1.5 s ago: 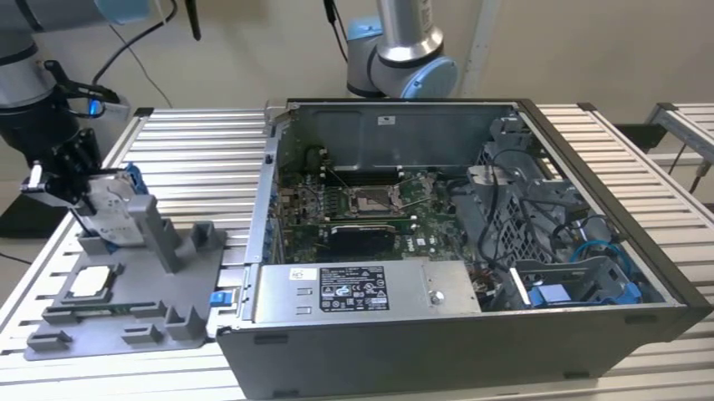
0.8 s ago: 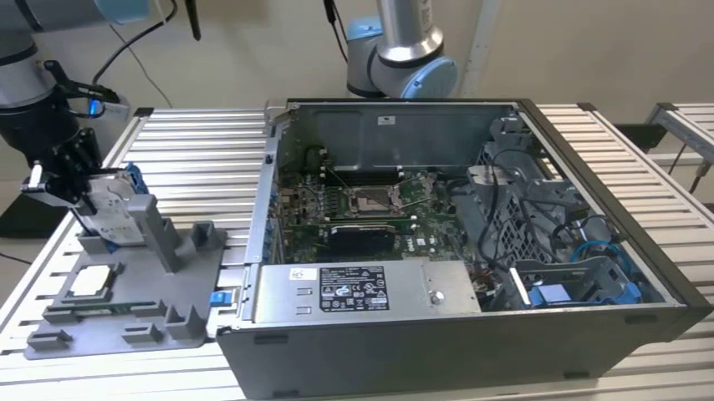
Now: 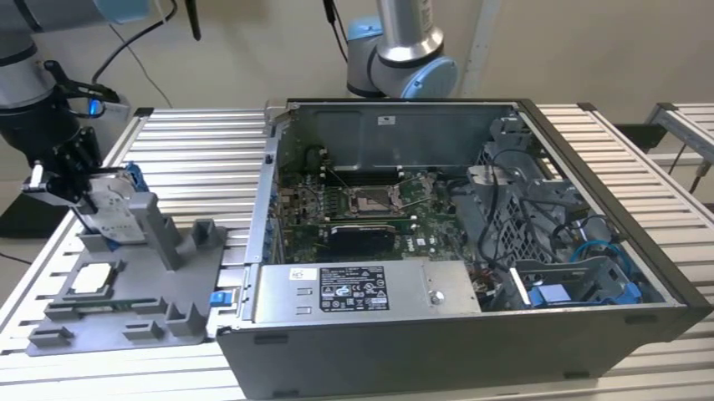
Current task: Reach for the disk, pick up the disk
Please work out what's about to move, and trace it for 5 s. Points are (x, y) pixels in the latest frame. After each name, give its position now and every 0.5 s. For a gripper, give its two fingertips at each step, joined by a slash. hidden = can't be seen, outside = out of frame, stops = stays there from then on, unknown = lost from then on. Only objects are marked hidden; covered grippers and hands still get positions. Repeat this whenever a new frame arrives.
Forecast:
hard disk in blue caddy: (115, 207) (114, 205) (113, 203) (112, 202) (107, 194) (103, 188) (100, 183) (98, 179) (95, 174) (93, 169) (91, 165)
gripper: (99, 214)/(99, 214) (99, 214)/(99, 214) (99, 213)/(99, 213) (95, 207)/(95, 207) (90, 200)/(90, 200) (86, 193)/(86, 193) (83, 188)/(83, 188) (80, 183)/(80, 183) (78, 179)/(78, 179) (75, 174)/(75, 174) (73, 170)/(73, 170)

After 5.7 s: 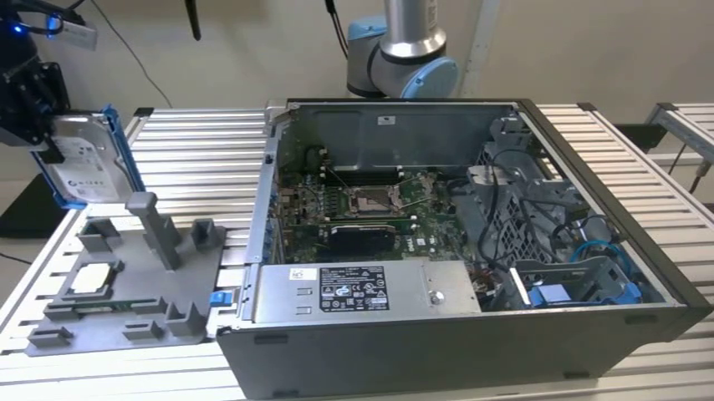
hard disk in blue caddy: (87, 158) (85, 155) (83, 151) (81, 146) (78, 140) (76, 135) (73, 130) (71, 127) (69, 122) (66, 117) (64, 113)
gripper: (69, 165)/(69, 165) (67, 161)/(67, 161) (65, 157)/(65, 157) (62, 153)/(62, 153) (59, 148)/(59, 148) (56, 144)/(56, 144) (54, 140)/(54, 140) (52, 136)/(52, 136) (49, 132)/(49, 132) (47, 128)/(47, 128) (44, 124)/(44, 124)

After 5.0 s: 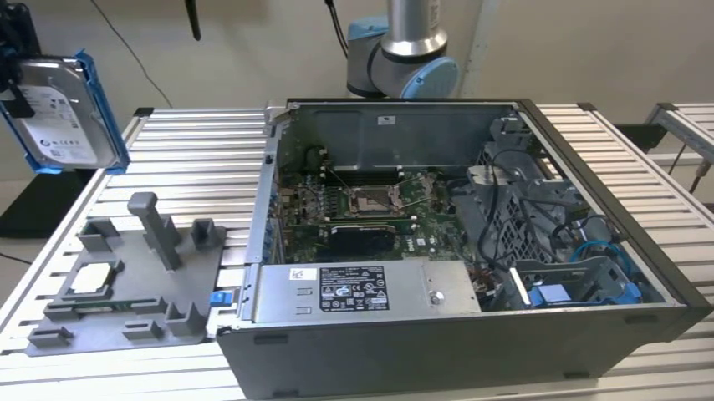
hard disk in blue caddy: (64, 113) (61, 109) (59, 105) (57, 99) (59, 95) (59, 87) (54, 74) (45, 55) (39, 43) (35, 35) (34, 31)
gripper: (44, 124)/(44, 124) (42, 120)/(42, 120) (40, 116)/(40, 116) (37, 111)/(37, 111) (39, 108)/(39, 108) (42, 103)/(42, 103) (35, 90)/(35, 90) (25, 74)/(25, 74) (15, 55)/(15, 55) (10, 46)/(10, 46) (10, 46)/(10, 46)

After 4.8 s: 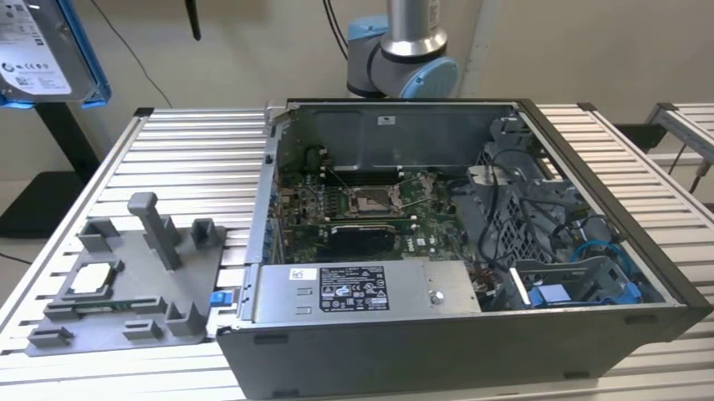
hard disk in blue caddy: (32, 31) (37, 31) (43, 31) (56, 31) (69, 30) (81, 30) (98, 30) (111, 30) (125, 30) (140, 29) (154, 29)
gripper: (10, 46)/(10, 46) (12, 46)/(12, 46) (21, 46)/(21, 46) (33, 46)/(33, 46) (48, 46)/(48, 46) (65, 46)/(65, 46) (82, 46)/(82, 46) (98, 46)/(98, 46) (115, 46)/(115, 46) (131, 46)/(131, 46) (146, 45)/(146, 45)

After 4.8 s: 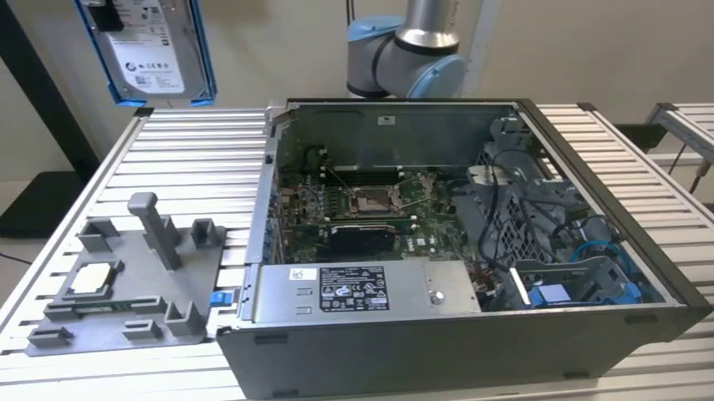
hard disk in blue caddy: (148, 29) (162, 29) (175, 29) (190, 29) (202, 29) (214, 29) (224, 29) (237, 28) (249, 28) (262, 28) (276, 28)
gripper: (140, 46)/(140, 46) (155, 45)/(155, 45) (170, 45)/(170, 45) (184, 45)/(184, 45) (198, 45)/(198, 45) (211, 45)/(211, 45) (222, 45)/(222, 45) (234, 45)/(234, 45) (247, 45)/(247, 45) (261, 45)/(261, 45) (274, 45)/(274, 45)

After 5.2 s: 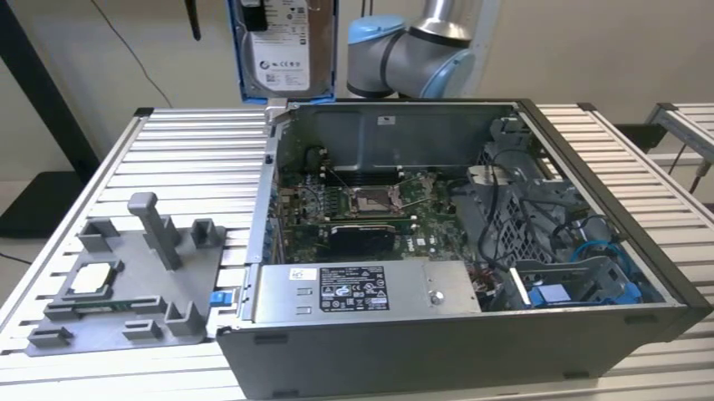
hard disk in blue caddy: (281, 28) (295, 27) (308, 27) (322, 27) (336, 27) (349, 27) (362, 27) (375, 26) (388, 26) (400, 26) (407, 26)
gripper: (279, 45)/(279, 45) (292, 45)/(292, 45) (305, 45)/(305, 45) (317, 45)/(317, 45) (329, 44)/(329, 44) (342, 44)/(342, 44) (353, 44)/(353, 44) (366, 44)/(366, 44) (378, 44)/(378, 44) (388, 44)/(388, 44) (395, 44)/(395, 44)

